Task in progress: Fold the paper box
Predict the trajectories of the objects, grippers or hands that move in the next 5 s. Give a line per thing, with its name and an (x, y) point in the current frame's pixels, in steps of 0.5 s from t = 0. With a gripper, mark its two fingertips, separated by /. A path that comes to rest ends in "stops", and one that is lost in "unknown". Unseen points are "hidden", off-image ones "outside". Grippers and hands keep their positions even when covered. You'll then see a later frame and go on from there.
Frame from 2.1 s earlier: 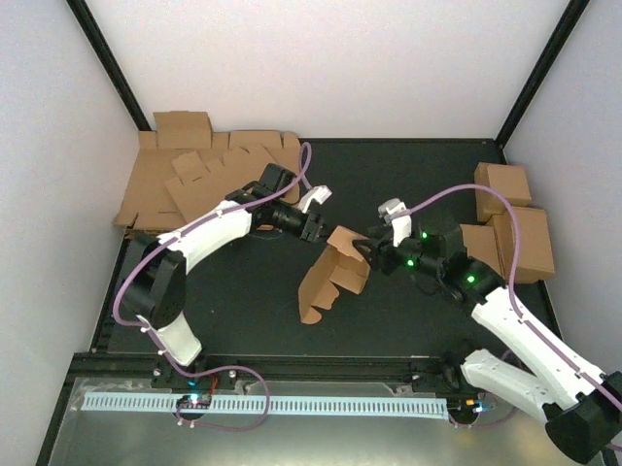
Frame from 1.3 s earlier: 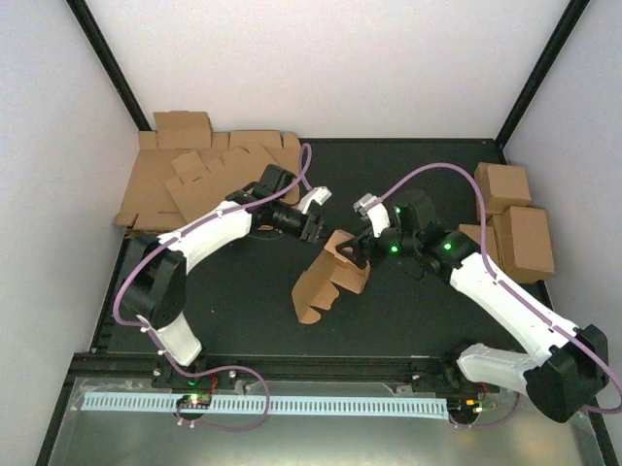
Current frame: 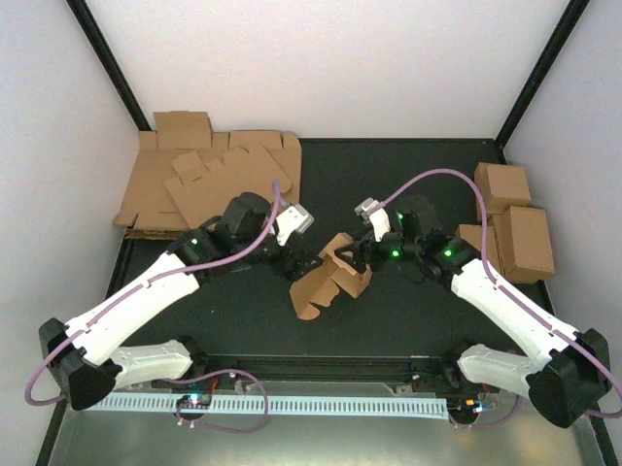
robot's left gripper: (302, 242)/(321, 262) (303, 248)/(321, 264) (308, 253)/(312, 257) stops

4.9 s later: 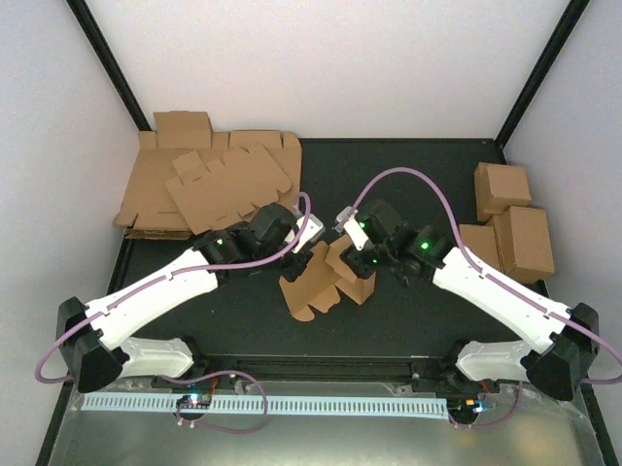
brown cardboard box with lid: (328, 277) (328, 277) (327, 280) (319, 270) (307, 257) (309, 275) (310, 284) (305, 277) (310, 286) (313, 294) (310, 298)
robot's left gripper: (311, 256)/(311, 256) (312, 255)/(312, 255) (316, 258)/(316, 258) (319, 248)/(319, 249) (321, 237)/(321, 237) (321, 245)/(321, 245) (320, 247)/(326, 247) (288, 214)/(305, 231) (279, 253)/(301, 267) (286, 263)/(304, 274) (287, 264)/(305, 277)
robot's right gripper: (343, 258)/(358, 243) (343, 260)/(358, 244) (346, 258)/(357, 246) (346, 253)/(352, 246) (343, 259)/(354, 248) (343, 261)/(354, 249) (347, 255)/(348, 254) (349, 260)/(351, 259) (351, 286)/(353, 285) (347, 291)/(353, 287) (340, 288)/(348, 281)

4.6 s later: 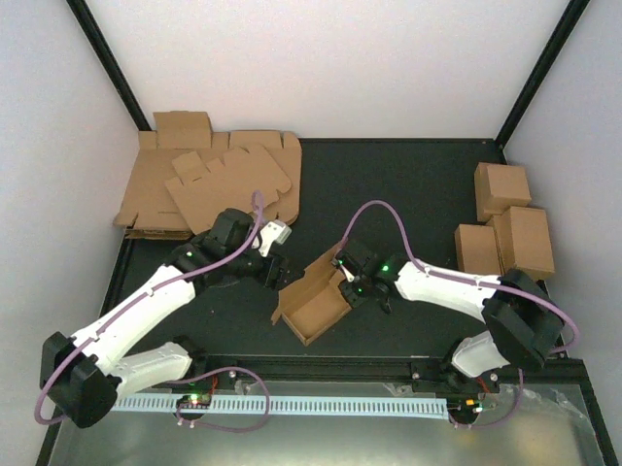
brown cardboard box with lid: (314, 296) (309, 298) (304, 294) (303, 290) (303, 289) (303, 290) (310, 296) (313, 299) stops
robot's left gripper: (285, 262)/(304, 274) (287, 265)/(305, 277) (290, 269)/(302, 276) (289, 271)/(289, 271) (292, 272)/(292, 272) (293, 273)/(293, 273) (291, 271)/(300, 277) (284, 239)/(307, 246) (302, 252)/(302, 252) (321, 274)/(321, 274) (327, 278)/(327, 278)
robot's right gripper: (346, 291)/(354, 286) (338, 287)/(346, 281) (340, 285)/(344, 283) (340, 288)/(346, 283) (336, 292)/(344, 286) (340, 288)/(341, 287) (331, 287)/(344, 278) (336, 285)/(355, 275) (365, 304)/(365, 304) (361, 308)/(361, 308) (359, 308)/(359, 308)

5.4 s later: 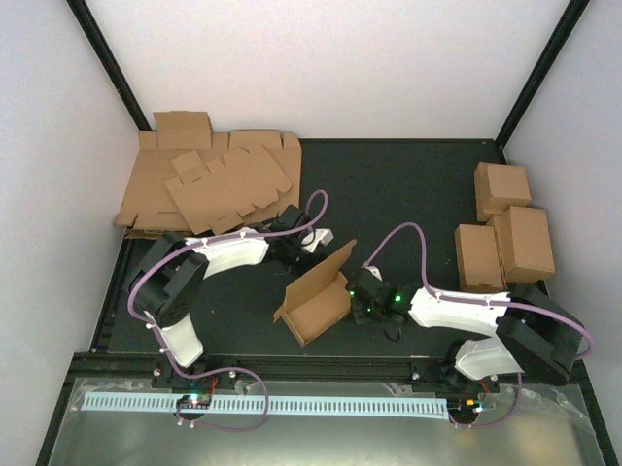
brown cardboard box with lid: (316, 298) (325, 296) (338, 290) (336, 289) (335, 288) (335, 288) (341, 286) (345, 284) (346, 285) (346, 289) (346, 292)
robot's left gripper: (330, 278)/(330, 278) (326, 272)/(330, 273) (304, 273)/(313, 272) (281, 267)/(281, 267) (297, 272)/(297, 272) (305, 263)/(305, 263) (313, 265)/(313, 265) (316, 263)/(316, 263) (320, 261)/(320, 261) (311, 253)/(322, 254) (298, 270)/(319, 271)
robot's right gripper: (359, 307)/(359, 307) (362, 305)/(362, 305) (354, 271)/(354, 271) (355, 264)/(355, 264) (359, 260)/(359, 260) (359, 258)/(359, 258) (349, 261)/(349, 261) (351, 259)/(352, 259) (353, 260)/(353, 260) (358, 264)/(363, 263) (361, 270)/(371, 268)

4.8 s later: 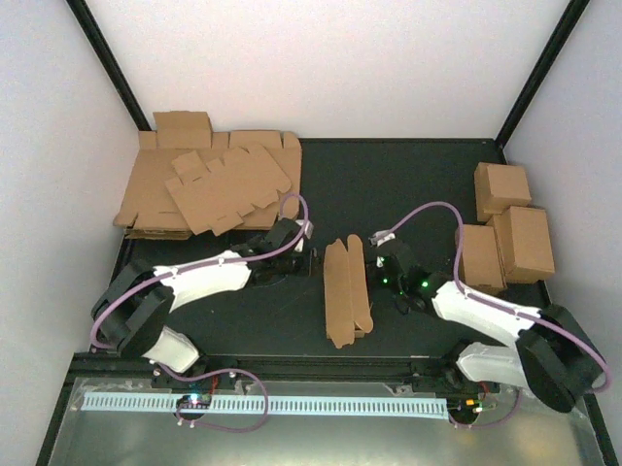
brown cardboard box with lid: (347, 292) (344, 292) (340, 296) (336, 302) (328, 306) (323, 305) (325, 302) (324, 297) (323, 295) stops
robot's left gripper: (308, 260)/(322, 261) (292, 269)/(313, 271) (298, 266)/(323, 270) (306, 274)/(327, 273) (322, 265)/(336, 268) (305, 261)/(321, 276) (314, 284)/(324, 297) (311, 282)/(311, 282) (305, 280)/(305, 280) (302, 283)/(302, 283) (296, 281)/(296, 281)
robot's right gripper: (362, 266)/(371, 264) (347, 280)/(354, 277) (331, 284)/(337, 281) (327, 283)/(333, 280) (325, 283)/(330, 280) (326, 283)/(331, 280) (327, 284)/(332, 282) (340, 277)/(351, 269) (346, 277)/(371, 261) (340, 274)/(357, 253) (347, 273)/(356, 263)

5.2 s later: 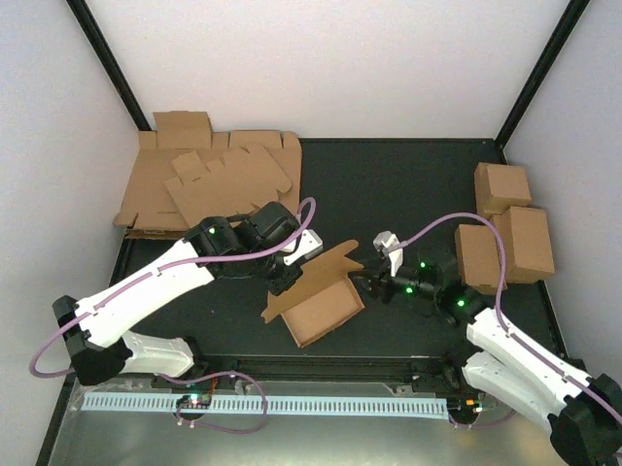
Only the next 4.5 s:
brown cardboard box with lid: (317, 295) (316, 292) (315, 290) (321, 266) (327, 244) (320, 245) (306, 252) (305, 255) (306, 259) (308, 253)
robot's left gripper: (297, 277)/(297, 277) (298, 276)/(298, 276) (302, 276)/(302, 276) (295, 236)/(322, 257) (245, 235)/(279, 244) (258, 224)/(286, 238) (251, 219)/(280, 240) (241, 217)/(272, 239) (260, 228)/(270, 237) (268, 230)/(276, 234)
robot's right gripper: (348, 275)/(356, 264) (346, 274)/(349, 269) (347, 265)/(347, 264) (358, 255)/(359, 254) (362, 252)/(363, 251) (359, 254)/(360, 254) (355, 257)/(355, 257) (356, 257)/(356, 257) (357, 257)/(357, 257) (352, 246)/(353, 245)

